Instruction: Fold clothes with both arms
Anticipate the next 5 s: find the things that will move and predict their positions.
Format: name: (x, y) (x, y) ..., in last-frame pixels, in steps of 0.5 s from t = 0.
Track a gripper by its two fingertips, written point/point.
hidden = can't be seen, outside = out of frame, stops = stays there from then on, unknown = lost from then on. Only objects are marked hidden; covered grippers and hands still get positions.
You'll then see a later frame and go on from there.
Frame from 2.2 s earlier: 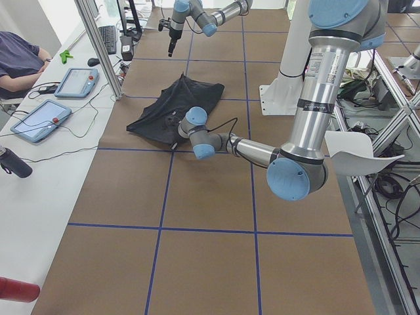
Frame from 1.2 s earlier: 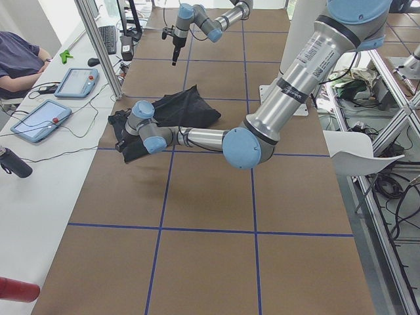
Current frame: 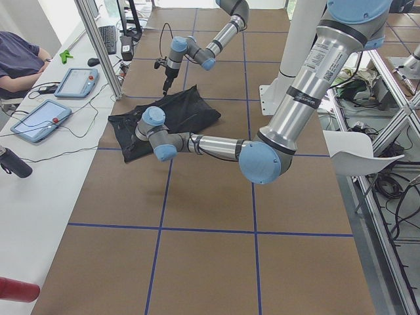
black garment: (163, 122) (163, 122) (164, 122) (165, 122) (166, 122) (173, 118) (184, 112) (188, 110) stops
robot's right gripper: (165, 94)/(169, 87) (168, 97)/(171, 91) (169, 99)/(172, 93) (170, 98)/(171, 96) (172, 98)/(173, 98) (187, 94)/(187, 93) (203, 88)/(203, 88) (203, 87)/(204, 85) (200, 85)/(202, 77) (209, 89)/(208, 79) (218, 87)/(212, 78)

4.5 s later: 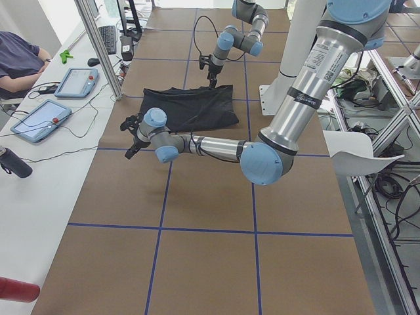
black garment: (188, 110) (188, 110) (188, 110) (188, 109) (188, 109) (188, 109) (190, 107) (194, 104) stops
robot's right gripper: (210, 89)/(208, 79) (219, 87)/(213, 78) (227, 91)/(220, 81) (225, 90)/(221, 84) (224, 88)/(222, 85) (223, 87)/(223, 87) (223, 82)/(223, 82) (232, 77)/(232, 77) (231, 78)/(230, 76) (216, 81)/(213, 72) (209, 85)/(205, 74)

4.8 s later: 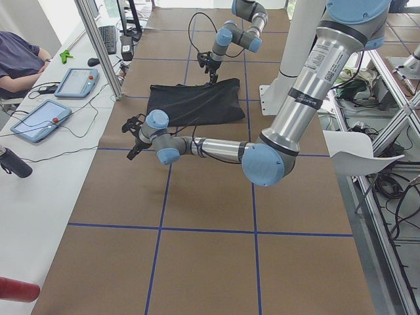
robot's right gripper: (210, 84)/(206, 73) (209, 87)/(206, 75) (210, 87)/(206, 76) (207, 82)/(204, 71) (209, 71)/(205, 61) (198, 78)/(195, 67) (188, 86)/(185, 74) (181, 92)/(178, 80) (179, 91)/(177, 79) (178, 88)/(176, 76) (177, 81)/(174, 70)

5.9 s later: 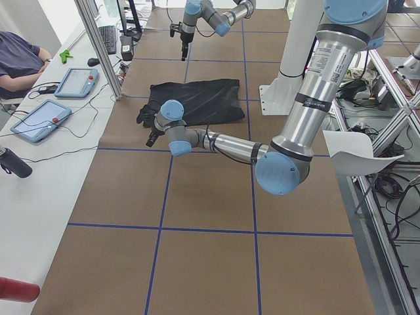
robot's left gripper: (148, 143)/(157, 128) (179, 125)/(184, 110) (213, 115)/(215, 100) (233, 117)/(233, 103) (236, 118)/(236, 106) (240, 120)/(239, 109) (243, 120)/(242, 110) (243, 117)/(242, 114) stops
robot's right gripper: (183, 61)/(183, 52) (198, 56)/(199, 49) (205, 58)/(206, 51) (207, 57)/(208, 51) (207, 57)/(208, 51) (207, 57)/(208, 51) (207, 57)/(207, 51) (207, 57)/(207, 51) (208, 59)/(209, 52) (215, 67)/(216, 61) (225, 80)/(229, 75)

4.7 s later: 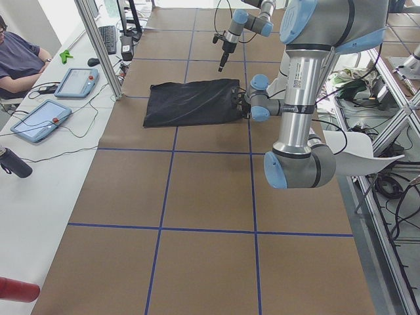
robot's right gripper: (219, 71)/(222, 66) (226, 85)/(231, 80) (227, 90)/(231, 84) (229, 91)/(233, 85) (231, 92)/(234, 86) (231, 91)/(232, 89) (228, 88)/(228, 88) (224, 85)/(225, 85) (223, 86)/(225, 82) (224, 88)/(227, 80) (225, 90)/(228, 82)

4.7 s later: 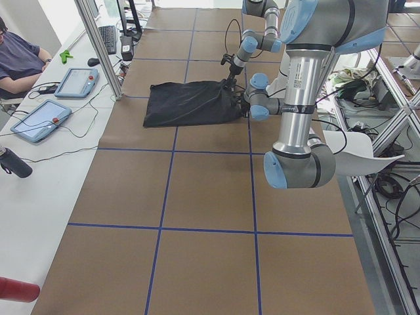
black garment: (194, 104) (194, 104) (194, 104) (194, 103) (194, 102) (199, 99) (205, 95) (206, 94) (200, 95) (195, 97) (192, 98)
robot's left gripper: (241, 114)/(241, 114) (241, 114)/(241, 114) (241, 114)/(241, 114) (241, 114)/(241, 114) (241, 111)/(241, 111) (245, 97)/(245, 97) (247, 87)/(247, 87) (228, 87)/(228, 86) (205, 87)/(205, 86) (187, 95)/(187, 94) (182, 101)/(182, 101)
robot's right gripper: (225, 89)/(228, 81) (225, 91)/(228, 84) (224, 92)/(227, 87) (225, 90)/(225, 89) (224, 86)/(225, 85) (234, 76)/(234, 75) (238, 65)/(238, 64) (225, 64)/(225, 63) (209, 63)/(210, 63) (193, 67)/(194, 66) (182, 74)/(183, 73)

